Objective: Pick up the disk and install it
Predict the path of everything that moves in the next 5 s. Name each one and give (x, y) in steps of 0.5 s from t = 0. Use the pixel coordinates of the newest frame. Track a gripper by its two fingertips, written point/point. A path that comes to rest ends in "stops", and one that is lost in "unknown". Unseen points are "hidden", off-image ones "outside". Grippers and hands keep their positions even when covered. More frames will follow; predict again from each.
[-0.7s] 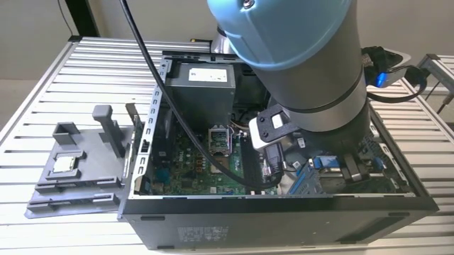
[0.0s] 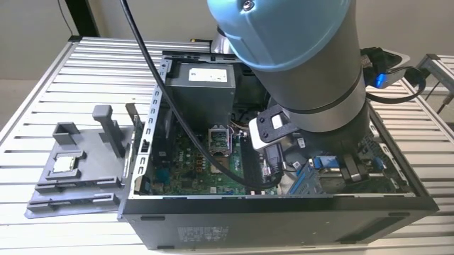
gripper: (351, 156)/(351, 156) (352, 156)/(352, 156) (352, 156)/(352, 156) (351, 157)/(351, 157) (351, 157)/(351, 157) (350, 158)/(350, 158) (349, 160)/(349, 160) (349, 160)/(349, 160) (337, 135)/(360, 183) (343, 126)/(367, 175) (361, 141)/(364, 146)

